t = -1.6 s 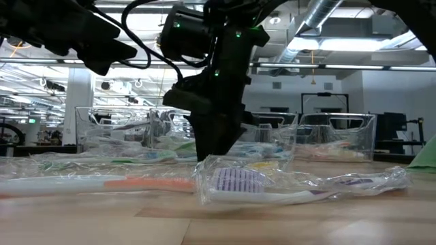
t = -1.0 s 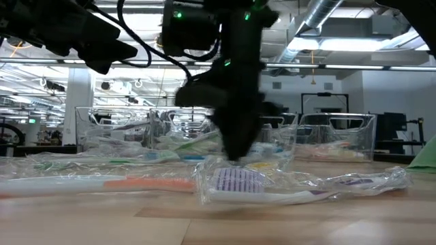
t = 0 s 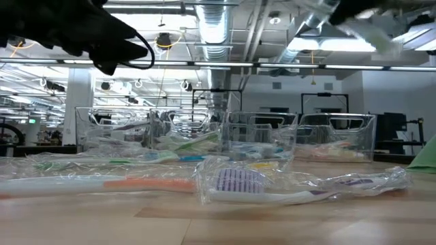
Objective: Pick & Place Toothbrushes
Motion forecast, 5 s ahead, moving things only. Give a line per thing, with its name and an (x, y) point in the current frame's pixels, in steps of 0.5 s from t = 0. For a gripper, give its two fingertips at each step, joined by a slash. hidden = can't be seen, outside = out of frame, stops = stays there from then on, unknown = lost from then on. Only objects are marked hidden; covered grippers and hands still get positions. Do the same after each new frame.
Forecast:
wrapped green and white toothbrush: (344, 23) (303, 20) (261, 17) (216, 15) (200, 14) (193, 13) (191, 18) (190, 38) (189, 63) (186, 82) (182, 99)
robot's left gripper: (147, 52)/(136, 36) (156, 39)/(143, 22) (166, 15)/outside outside outside outside outside (198, 17)/(197, 15) (195, 44)/(195, 43) (199, 67)/(200, 66) (195, 85)/(195, 85)
robot's right gripper: (332, 21)/(333, 22) (278, 36)/(278, 38) outside outside/(195, 2) outside outside/(183, 4) (190, 14)/(197, 41) (254, 48)/(261, 63) (298, 52)/(302, 63) (309, 44)/(311, 61) (307, 48)/(308, 62)

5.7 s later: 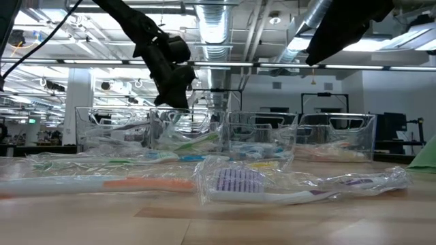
wrapped green and white toothbrush: (176, 122) (177, 133) (179, 138) stops
wrapped green and white toothbrush: (106, 160) (106, 160) (106, 160) (106, 160) (106, 160) (106, 160) (106, 160) (106, 160) (108, 161) (108, 150) (153, 86)
robot's left gripper: (187, 114)/(188, 113) (183, 118)/(187, 114) (186, 100)/(190, 95) (185, 80)/(187, 72) (141, 77)/(134, 64) (126, 118)/(120, 109) (112, 144)/(106, 138) (104, 154)/(96, 151) (99, 176)/(94, 176) (86, 169)/(85, 169) (137, 86)/(137, 85)

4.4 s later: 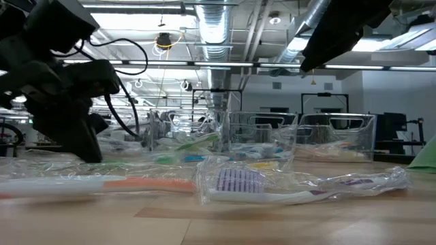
wrapped green and white toothbrush: (99, 163) (144, 98) (184, 64) (189, 102) (190, 122) (188, 142) stops
robot's left gripper: (87, 177)/(86, 176) (124, 100)/(124, 100) (183, 58)/(183, 58) (194, 102)/(194, 102) (193, 114)/(193, 114) (194, 112)/(197, 110) (206, 67)/(207, 63) (205, 49)/(204, 44) (203, 48)/(202, 42) (200, 38)/(197, 31) (199, 37)/(196, 30)
robot's right gripper: (305, 56)/(303, 69) (306, 55)/(303, 69) (301, 56)/(301, 69) (301, 56)/(301, 69) (301, 56)/(301, 69) (302, 56)/(301, 68) (311, 43)/(302, 58) (340, 30)/(314, 53) (343, 25)/(315, 52) outside/(330, 31) outside/(327, 26)

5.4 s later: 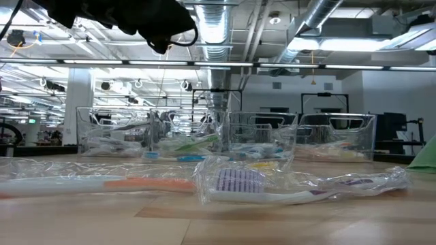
wrapped purple and white toothbrush: (302, 186) (302, 186) (302, 186) (302, 186) (302, 186) (302, 186) (302, 186) (304, 187) (321, 186) (360, 114) (389, 8)
robot's left gripper: (194, 26)/(188, 18) (189, 31)/(184, 22) (167, 8)/outside outside outside outside outside outside outside (160, 8)/outside (170, 12)/outside
robot's right gripper: outside outside outside outside outside/(353, 30) (389, 115)/(320, 122) (384, 178)/(325, 167) (387, 243)/(324, 209) (352, 227)/(346, 224) (391, 109)/(390, 109) outside

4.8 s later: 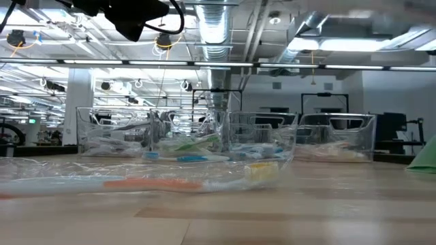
wrapped purple and white toothbrush: (385, 10) (395, 6) (386, 7) (304, 20) (252, 22) (210, 24) (210, 24) (209, 24) (208, 24) (186, 30) (149, 39)
robot's left gripper: (166, 9)/outside (180, 4)/outside outside outside outside outside outside outside outside outside (159, 34)/(159, 33)
robot's right gripper: outside outside outside outside outside outside outside outside/(216, 6) (214, 11)/(227, 24) (268, 36)/(277, 41) (279, 39)/(288, 42)

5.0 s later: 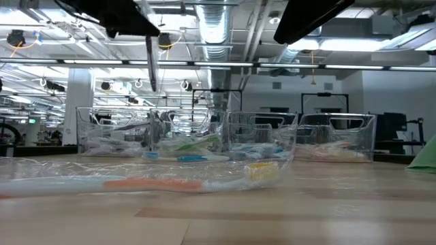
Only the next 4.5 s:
wrapped purple and white toothbrush: (149, 39) (144, 70) (138, 100) (130, 116) (120, 121) (110, 127) (108, 135) (110, 143) stops
robot's left gripper: (159, 34)/(159, 33) (156, 73)/(156, 73) (146, 100)/(146, 100) (139, 102)/(141, 102) (124, 92)/(124, 92) (121, 105)/(122, 105) (115, 117)/(119, 116) (117, 99)/(121, 97) (117, 101)/(120, 99) (120, 85)/(119, 81)
robot's right gripper: (279, 39)/(288, 42) (270, 51)/(281, 51) (271, 51)/(281, 51) (275, 49)/(283, 50) (273, 49)/(282, 49) (269, 49)/(279, 50) (270, 48)/(280, 49) (269, 50)/(279, 51) (273, 48)/(278, 58) outside/(233, 18)

